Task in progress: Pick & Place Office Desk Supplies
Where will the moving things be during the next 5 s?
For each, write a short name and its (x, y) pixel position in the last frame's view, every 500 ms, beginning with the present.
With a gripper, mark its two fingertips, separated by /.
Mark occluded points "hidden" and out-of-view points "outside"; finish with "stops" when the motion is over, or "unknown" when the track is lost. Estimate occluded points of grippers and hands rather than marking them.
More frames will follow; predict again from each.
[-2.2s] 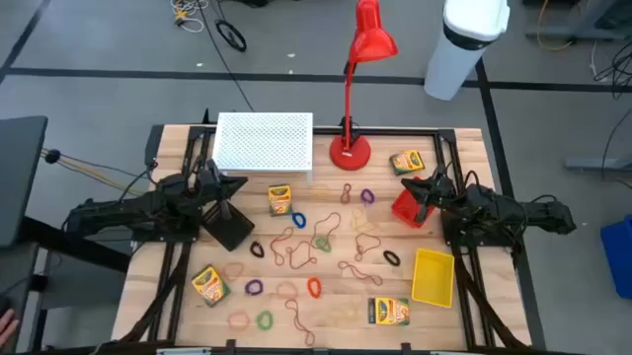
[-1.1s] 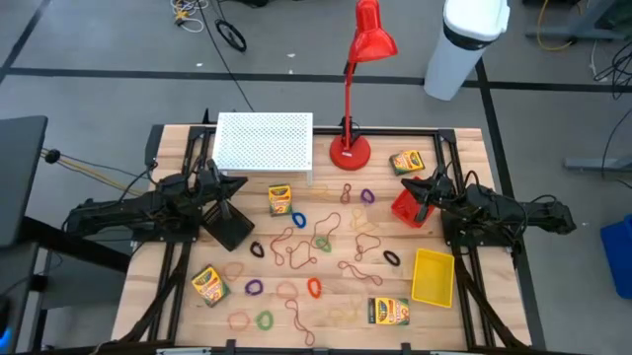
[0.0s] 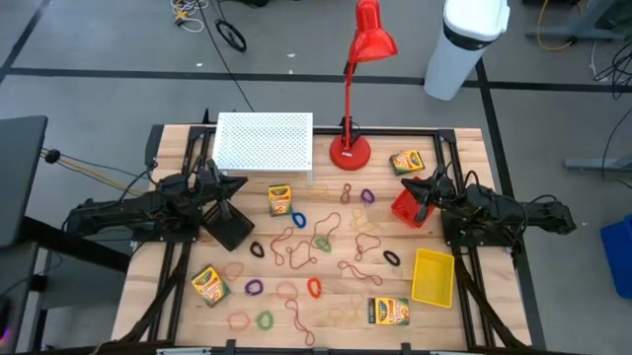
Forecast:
robot's left gripper: (248, 179)/(248, 180) (247, 177)/(247, 177) (249, 181)/(249, 182) (255, 186)/(255, 187) (262, 175)/(263, 180) (281, 179)/(282, 186) (295, 204)/(295, 204) (298, 231)/(298, 231) (298, 238)/(298, 242) (296, 248)/(297, 254) (295, 250)/(296, 259)

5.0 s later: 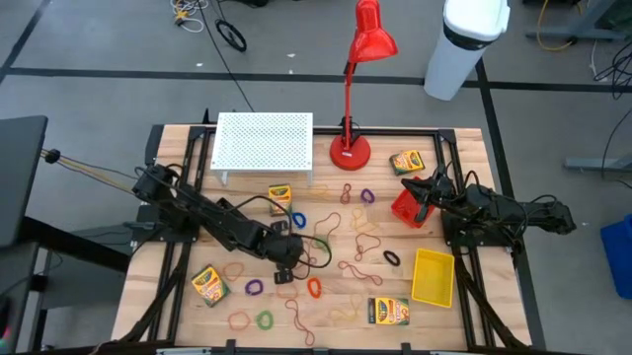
black plastic basket: (227, 225) (227, 225) (227, 225) (227, 225) (227, 225) (227, 224) (231, 221) (241, 225) (252, 236) (257, 239) (260, 237)
robot's left gripper: (295, 250)/(296, 259) (290, 246)/(291, 257) (292, 246)/(291, 257) (281, 237)/(281, 250) (248, 219)/(253, 231) (245, 225)/(249, 235) (246, 233)/(247, 233) (256, 244)/(256, 245) (258, 258)/(258, 259) stops

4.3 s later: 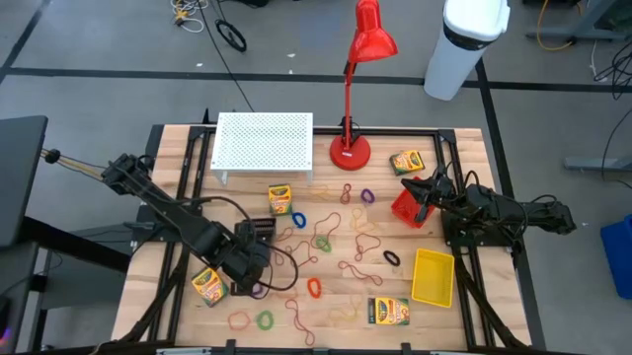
black plastic basket: (256, 240) (259, 238) (262, 236) (266, 234) (269, 205) (272, 175) (273, 157) (271, 146) (275, 137) (290, 132) (294, 131)
robot's left gripper: (260, 262)/(260, 263) (261, 261)/(261, 262) (261, 261)/(261, 262) (267, 254)/(266, 255) (275, 220)/(275, 222) (279, 193)/(279, 195) (278, 178)/(278, 180) (278, 167)/(278, 169) (282, 159)/(282, 160) (292, 152)/(292, 153) (299, 146)/(299, 148)

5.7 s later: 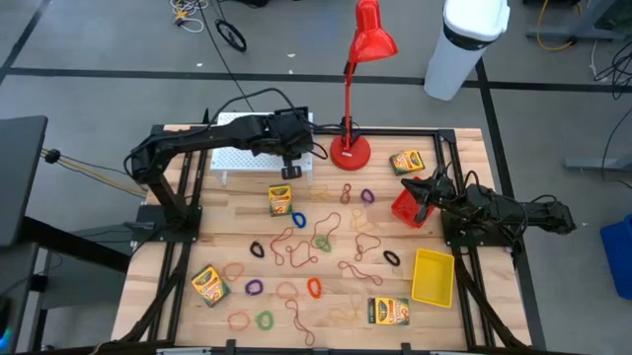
robot's left gripper: (300, 149)/(300, 150) (301, 151)/(301, 152) (301, 149)/(301, 153) (302, 151)/(302, 153) (304, 155)/(304, 156) (303, 153)/(303, 157) (305, 142)/(306, 149) (278, 143)/(279, 145) (271, 166)/(271, 166) (272, 186)/(272, 186) (264, 195)/(264, 196)

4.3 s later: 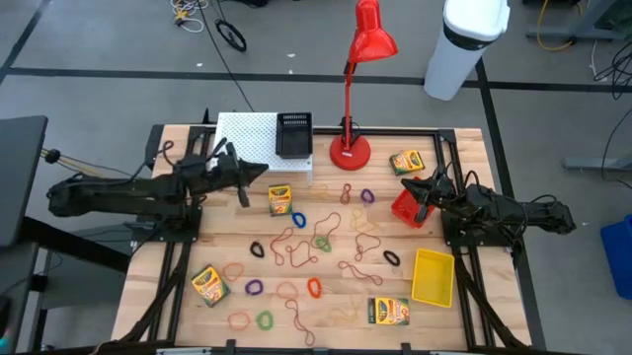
red plastic basket: (416, 202) (416, 202) (416, 202) (416, 202) (416, 202) (416, 202) (416, 202) (415, 202) (404, 206) (351, 225) (305, 240)
robot's left gripper: (269, 167)/(269, 168) (263, 192)/(263, 193) stops
robot's right gripper: (401, 181)/(402, 179) (402, 180)/(402, 178) (403, 181)/(403, 179) (392, 193)/(392, 192) (395, 206)/(395, 206) (409, 218)/(410, 217) (405, 219)/(411, 213) (403, 219)/(404, 218) (396, 216)/(397, 215) (352, 231)/(352, 231) (304, 246)/(304, 246)

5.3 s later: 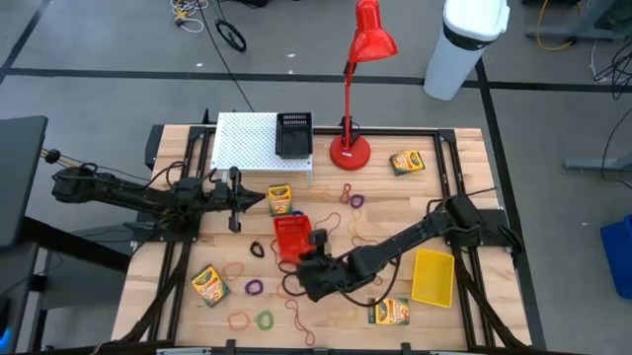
red plastic basket: (294, 240) (294, 247) (294, 252) (294, 252) (294, 252) (294, 252) (294, 252) (294, 252) (294, 252) (293, 249) (291, 246)
robot's left gripper: (266, 195)/(266, 196) (266, 196)/(266, 197) (267, 198)/(267, 199) (273, 201)/(273, 202) (277, 224)/(277, 225) (291, 259)/(290, 268) (296, 271)/(295, 286) (293, 271)/(292, 282) (291, 270)/(291, 279) (296, 269)/(296, 278) (295, 274)/(295, 274)
robot's right gripper: (300, 255)/(300, 255) (295, 263)/(295, 257) (313, 248)/(313, 247) (335, 223)/(335, 223) (346, 208)/(346, 207) stops

